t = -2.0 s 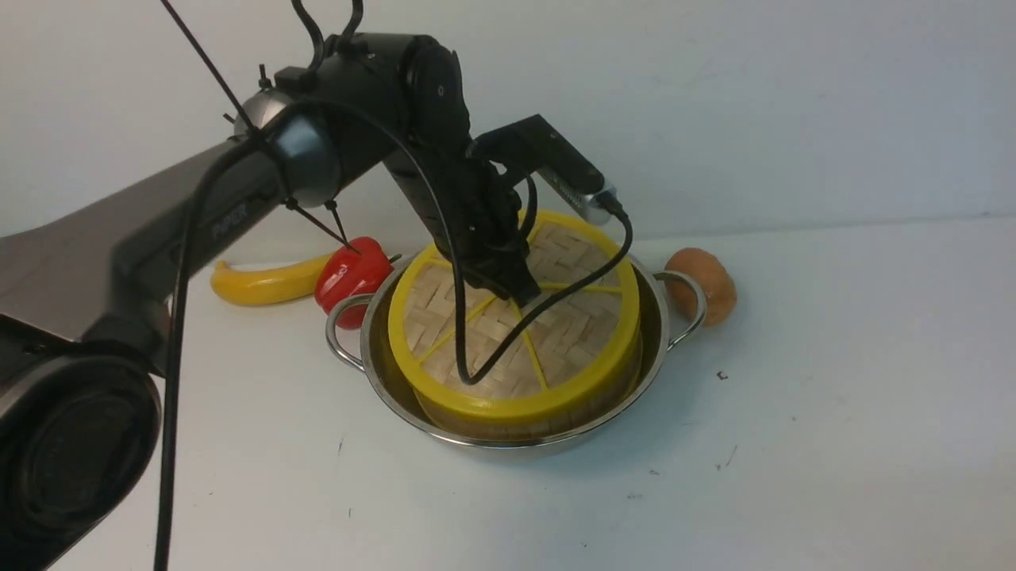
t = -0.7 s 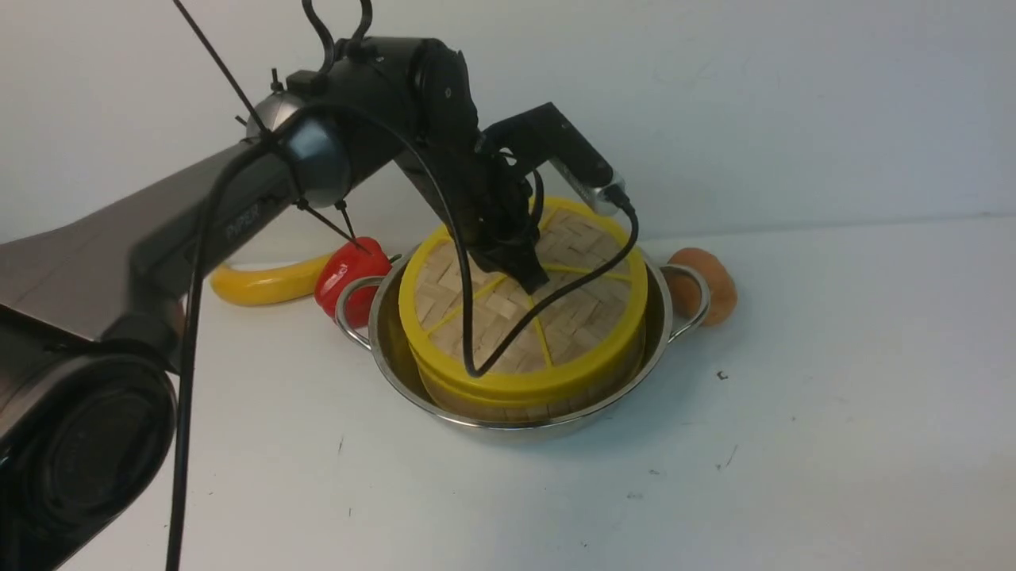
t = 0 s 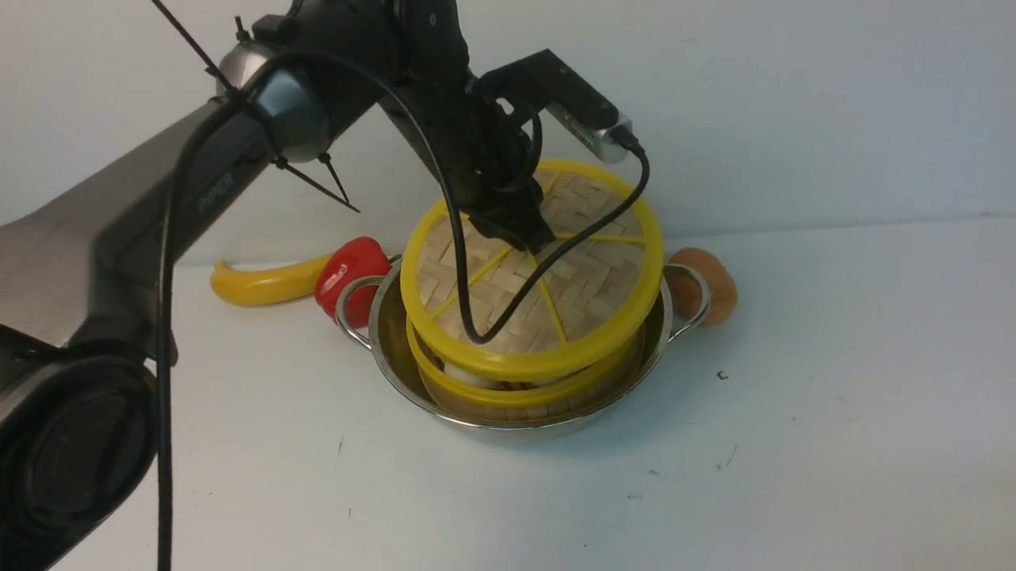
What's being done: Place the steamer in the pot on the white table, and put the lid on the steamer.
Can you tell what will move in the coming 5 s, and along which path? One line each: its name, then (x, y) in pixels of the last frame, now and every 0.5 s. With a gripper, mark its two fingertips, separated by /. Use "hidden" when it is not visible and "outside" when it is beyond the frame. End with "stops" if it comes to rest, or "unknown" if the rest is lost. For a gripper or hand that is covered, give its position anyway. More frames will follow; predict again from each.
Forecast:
yellow-rimmed woven lid: (532, 270) (528, 298) (520, 290) (518, 289) (524, 302) stops
robot's left gripper: (540, 207)/(549, 215) (539, 235)/(548, 243) (533, 230)/(541, 239) (530, 231)/(539, 240) (535, 243)/(543, 250) (537, 243)/(545, 251) (533, 238)/(541, 246) (524, 231)/(546, 253) (529, 131)/(584, 169) (572, 46)/(601, 51) (590, 47)/(603, 46)

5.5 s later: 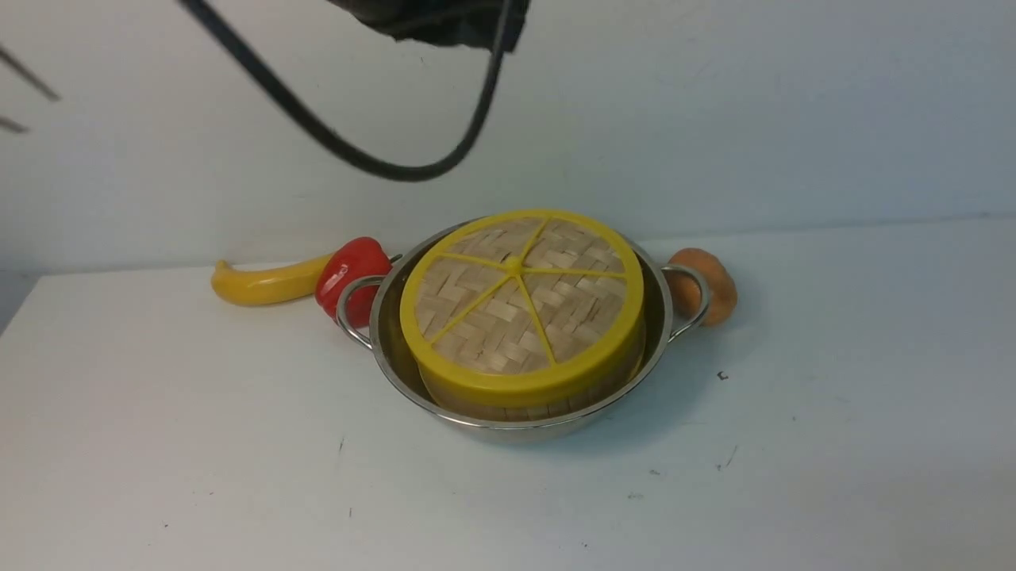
robot's left gripper: outside (96, 179)/(116, 183) (9, 521)/(35, 524) outside outside stops

